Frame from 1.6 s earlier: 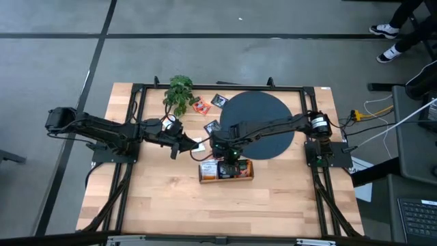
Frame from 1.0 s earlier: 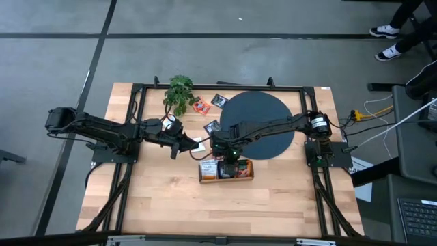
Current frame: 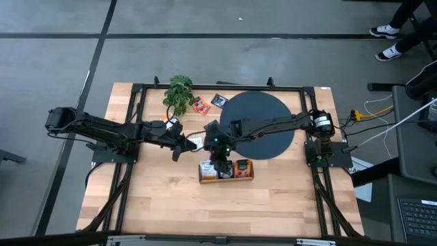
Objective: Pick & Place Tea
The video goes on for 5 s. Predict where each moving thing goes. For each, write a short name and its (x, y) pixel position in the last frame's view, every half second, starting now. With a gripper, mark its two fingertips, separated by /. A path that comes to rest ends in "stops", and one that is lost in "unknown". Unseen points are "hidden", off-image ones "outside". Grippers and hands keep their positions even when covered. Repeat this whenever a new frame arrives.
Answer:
robot's left gripper: (197, 147)/(197, 148) (197, 141)/(197, 141) (201, 140)/(202, 140) (202, 133)/(202, 133) (202, 131)/(202, 131) (200, 133)/(200, 133) (192, 138)/(192, 138) (191, 146)/(191, 146) (193, 146)/(193, 146) (195, 145)/(195, 145) (197, 146)/(197, 146)
robot's right gripper: (211, 164)/(211, 160) (209, 160)/(209, 157) (220, 151)/(220, 146) (231, 138)/(231, 134) (231, 138)/(231, 134) (230, 126)/(231, 123) (225, 128)/(226, 126) (216, 137)/(219, 135) (216, 132)/(218, 130) (214, 132)/(217, 131) (212, 143)/(215, 142)

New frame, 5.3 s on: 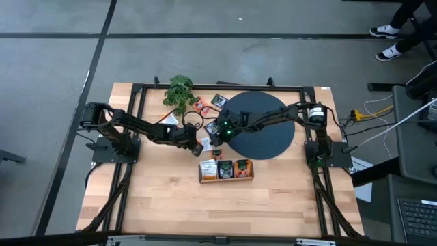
white and orange tea packet: (204, 145) (208, 147) (209, 147) (208, 146) (207, 144) (205, 142) (201, 139) (197, 136) (196, 134) (194, 132) (193, 130)
robot's left gripper: (199, 144)/(199, 144) (200, 147)/(200, 147) (201, 148)/(201, 148) (202, 147)/(202, 148) (201, 146)/(201, 146) (194, 137)/(195, 138) (191, 136)/(194, 140) (192, 138)/(193, 138) (192, 139)/(192, 139) (199, 136)/(199, 136) (189, 134)/(189, 134)
robot's right gripper: (210, 144)/(213, 143) (211, 144)/(213, 142) (214, 143)/(217, 142) (212, 148)/(213, 147) (211, 146)/(211, 146) (208, 140)/(208, 140) (200, 135)/(200, 135) (200, 135)/(200, 135) (207, 137)/(207, 135) (215, 138)/(217, 132) (213, 130)/(215, 124)

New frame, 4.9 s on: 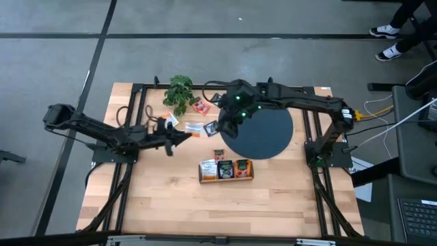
white and orange tea packet: (193, 130) (192, 131) (192, 132) (191, 131) (196, 139) (201, 165) (206, 168) stops
robot's right gripper: (216, 132)/(218, 125) (199, 130)/(202, 123) (197, 126)/(199, 123) (198, 126)/(198, 126) (202, 135)/(202, 135) (205, 158)/(205, 158) (208, 169)/(208, 169) (213, 168)/(213, 168) (214, 165)/(215, 164) (214, 163)/(214, 162) (211, 161)/(212, 160)

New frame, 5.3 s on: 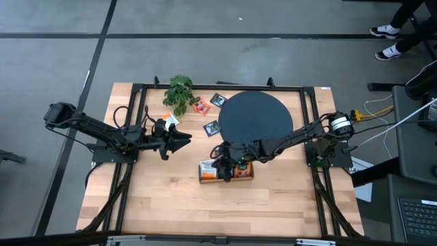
white and orange tea packet: (169, 121) (169, 121) (169, 121) (169, 121) hidden (172, 123) (178, 128) (187, 129) (187, 129) (188, 128) (193, 129)
robot's left gripper: (192, 137)/(191, 141) (192, 137)/(191, 141) (193, 145)/(193, 149) (177, 130)/(178, 132) (170, 120)/(170, 120) (171, 124)/(172, 124) (182, 135)/(182, 135) (199, 129)/(199, 129) (181, 127)/(181, 127) (181, 133)/(181, 133) (186, 135)/(186, 135)
robot's right gripper: (212, 166)/(212, 164) (212, 166)/(213, 165) (216, 172)/(217, 171) (213, 163)/(214, 162) (213, 146)/(214, 145) (213, 140)/(214, 138) (212, 139)/(212, 137) (211, 138)/(211, 137) stops

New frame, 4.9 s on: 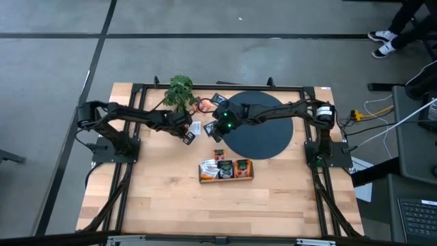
white and orange tea packet: (192, 128) (198, 135) (206, 138) (206, 138) (206, 139) (205, 140) (205, 143) (206, 150) (208, 157) (206, 161) (202, 159)
robot's left gripper: (185, 134)/(185, 134) (191, 140)/(191, 140) (198, 144)/(198, 144) (197, 145)/(197, 145) (199, 144)/(199, 144) (198, 144)/(199, 144) (189, 139)/(189, 139) (185, 135)/(185, 135) (190, 138)/(190, 138) (191, 146)/(190, 148) (191, 154)/(189, 159)
robot's right gripper: (210, 134)/(211, 133) (207, 136)/(210, 133) (207, 139)/(213, 136) (211, 138)/(217, 135) (209, 138)/(213, 136) (211, 138)/(212, 138) (205, 137)/(206, 137) (205, 137)/(205, 137) (211, 152)/(211, 151) (211, 158)/(211, 158) (202, 157)/(202, 157)

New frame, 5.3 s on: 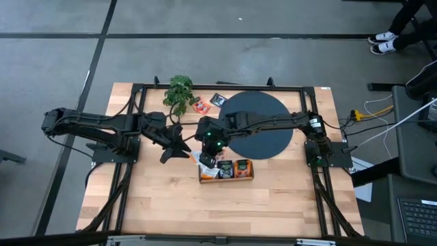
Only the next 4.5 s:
white and orange tea packet: (199, 158) (196, 158) (194, 159) (195, 153) (194, 142) (191, 137) (192, 137) (207, 149) (214, 164) (211, 169)
robot's left gripper: (191, 152)/(189, 157) (190, 152)/(189, 157) (187, 159)/(187, 160) (189, 157)/(189, 157) (191, 143)/(191, 143) stops
robot's right gripper: (201, 157)/(201, 157) (199, 159)/(199, 159) (196, 157)/(196, 157) (207, 159)/(208, 156) (209, 148)/(212, 139) (198, 139)/(203, 131) (196, 135)/(197, 133) (204, 145)/(204, 145) (219, 160)/(219, 160) (216, 174)/(216, 174)

